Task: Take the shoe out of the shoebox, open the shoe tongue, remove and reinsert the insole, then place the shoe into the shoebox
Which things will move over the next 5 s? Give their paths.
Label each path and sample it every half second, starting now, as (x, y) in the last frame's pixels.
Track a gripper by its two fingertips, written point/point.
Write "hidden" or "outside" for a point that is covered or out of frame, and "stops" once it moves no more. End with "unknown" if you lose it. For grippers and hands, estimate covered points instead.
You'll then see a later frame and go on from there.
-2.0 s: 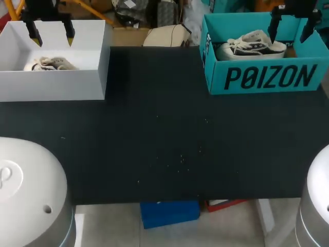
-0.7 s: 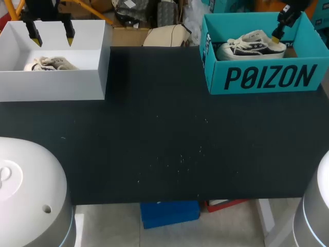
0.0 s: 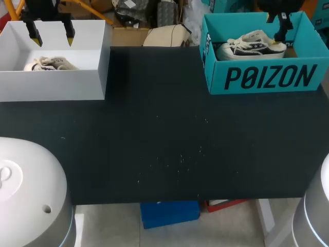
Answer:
black and white canvas sneaker: (251, 49) (251, 49) (251, 49) (251, 49) (251, 49) (253, 46) (259, 33) (258, 22) (236, 28) (200, 58) (170, 93)
robot's right gripper: (273, 44)/(269, 24) (264, 42)/(259, 32) (258, 44)/(255, 37) (257, 50)/(255, 43) (253, 59)/(252, 52) (253, 54)/(253, 53) (261, 40)/(261, 40) (261, 25)/(261, 24) (240, 30)/(240, 30) (201, 67)/(201, 67) (172, 98)/(172, 97)

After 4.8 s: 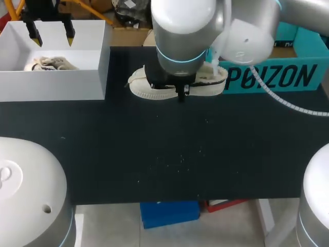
black and white canvas sneaker: (178, 81) (159, 111) (153, 126) (149, 135) stops
robot's right gripper: (180, 89)/(180, 88) (160, 118)/(160, 118) (150, 142)/(150, 142) (142, 141)/(145, 124) (149, 119)/(146, 92) (190, 110)/(179, 85) (209, 111)/(199, 85) (211, 111)/(201, 85) (212, 117)/(205, 92) (203, 127)/(201, 103) (189, 138)/(189, 115)

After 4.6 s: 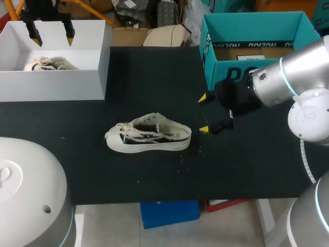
robot's left gripper: (42, 44)/(69, 44) (42, 44)/(69, 44) (42, 44)/(69, 44) (42, 44)/(69, 44) (42, 44)/(69, 44) (63, 38)/(88, 41) (79, 50)/(103, 59) (98, 69)/(127, 71) (100, 69)/(127, 71) (119, 94)/(147, 98) (131, 118)/(158, 123)
robot's right gripper: (200, 130)/(199, 106) (187, 140)/(188, 117) (179, 145)/(181, 124) (175, 149)/(177, 128) stops

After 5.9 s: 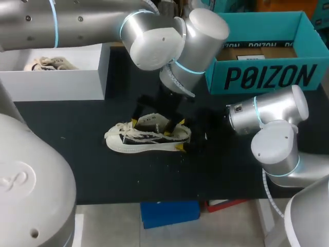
robot's left gripper: (135, 124)/(160, 134) (136, 126)/(155, 135) (145, 129)/(147, 130) (146, 122)/(146, 122) (134, 122)/(134, 122) (121, 130)/(121, 130) (109, 132)/(117, 134) (91, 130)/(116, 135) (85, 136)/(111, 140) (87, 132)/(113, 137) (127, 117)/(134, 120)

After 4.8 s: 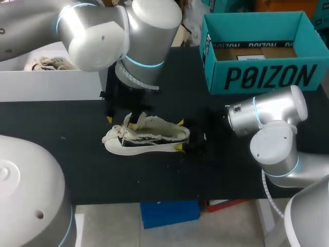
robot's left gripper: (111, 121)/(126, 126) (143, 115)/(143, 115) (147, 116)/(147, 116) (145, 117)/(145, 117) (146, 116)/(146, 116) (154, 112)/(154, 112) (150, 116)/(150, 116) (149, 117)/(149, 117) (147, 124)/(147, 124) (153, 132)/(153, 132) (155, 137)/(155, 137)

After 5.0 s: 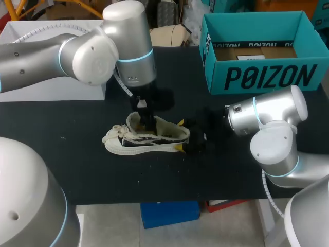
robot's left gripper: (155, 137)/(155, 137) (156, 145)/(156, 145) (156, 148)/(156, 148) (157, 144)/(156, 148) (152, 143)/(152, 148) (150, 142)/(149, 147) (146, 140)/(146, 144) (145, 137)/(146, 141) (147, 140)/(147, 140) (154, 141)/(154, 141) (153, 136)/(153, 136)

